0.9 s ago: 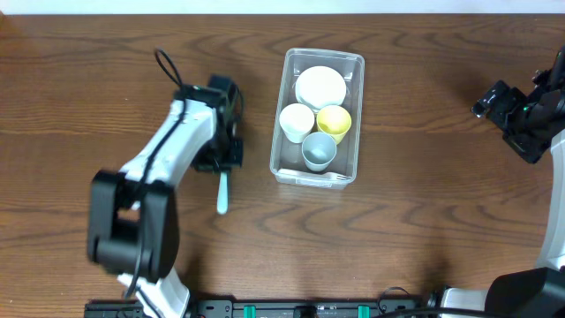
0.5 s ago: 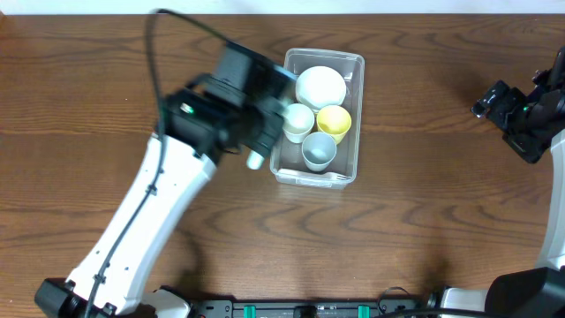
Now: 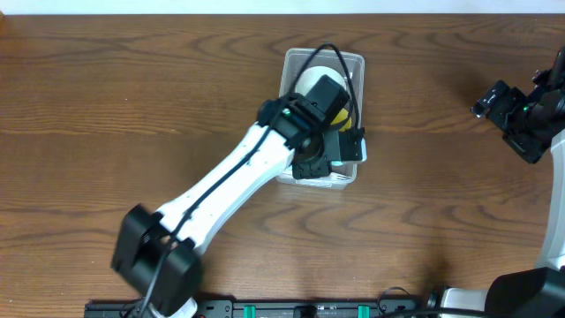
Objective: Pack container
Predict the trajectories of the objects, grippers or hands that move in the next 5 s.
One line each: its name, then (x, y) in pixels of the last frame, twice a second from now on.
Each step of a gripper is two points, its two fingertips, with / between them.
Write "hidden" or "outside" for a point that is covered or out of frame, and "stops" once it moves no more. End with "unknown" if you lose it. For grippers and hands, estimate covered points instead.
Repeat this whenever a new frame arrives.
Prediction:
robot's left gripper: (328, 157)/(328, 159) (327, 145)/(325, 178) (254, 102)/(291, 141) (143, 157)/(205, 162) (138, 182)/(199, 184) (140, 152)/(196, 151) (149, 194)/(197, 193) (160, 207)/(204, 205) stops
robot's right gripper: (474, 108)/(509, 142) (474, 108)/(509, 142) (474, 108)/(509, 142) (474, 108)/(509, 142) (474, 108)/(509, 142) (474, 108)/(509, 142) (474, 108)/(509, 142) (474, 108)/(509, 142) (474, 108)/(509, 142) (474, 108)/(509, 142) (465, 114)/(502, 146)

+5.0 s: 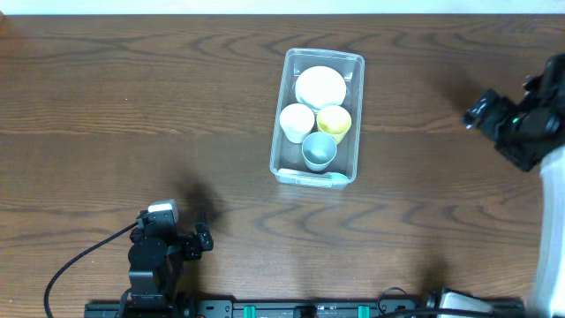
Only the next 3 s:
robot's right gripper: (465, 114)/(502, 146) (422, 161)/(469, 170) (403, 202)/(449, 199) stops

